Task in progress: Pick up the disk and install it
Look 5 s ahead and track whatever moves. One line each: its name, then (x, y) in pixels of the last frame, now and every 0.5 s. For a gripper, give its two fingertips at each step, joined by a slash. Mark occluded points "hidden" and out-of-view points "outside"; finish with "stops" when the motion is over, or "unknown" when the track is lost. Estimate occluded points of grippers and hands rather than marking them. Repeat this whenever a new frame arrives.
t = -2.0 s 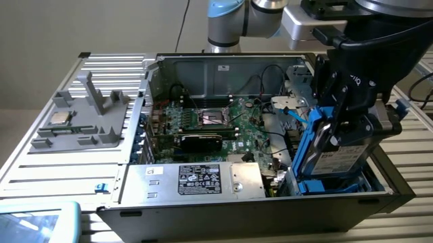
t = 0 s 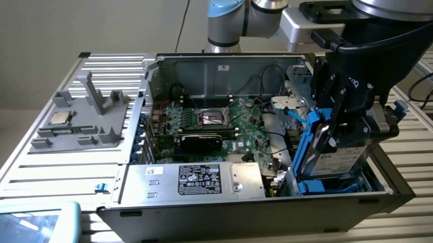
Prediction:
hard disk in blue caddy: (338, 142) (327, 161) (317, 179) (313, 186) stops
gripper: (318, 133)/(326, 148) (317, 131)/(327, 150) (316, 129)/(328, 152) (322, 128)/(334, 152) (323, 128)/(335, 152) (323, 128)/(335, 152) (323, 128)/(335, 152) (323, 128)/(336, 152) (326, 128)/(339, 151) (336, 128)/(349, 151) (344, 127)/(359, 150)

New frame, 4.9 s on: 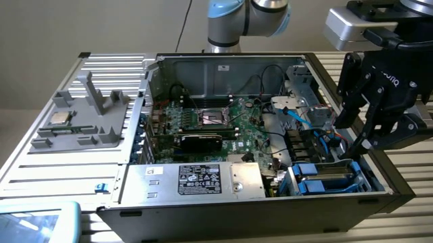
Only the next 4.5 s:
gripper: (342, 127)/(357, 150) (352, 126)/(367, 149) (360, 126)/(375, 149) (366, 127)/(383, 149) (365, 129)/(380, 151) (365, 129)/(378, 151) (363, 126)/(375, 147) (362, 124)/(374, 145) (359, 121)/(371, 142) (359, 121)/(371, 142)

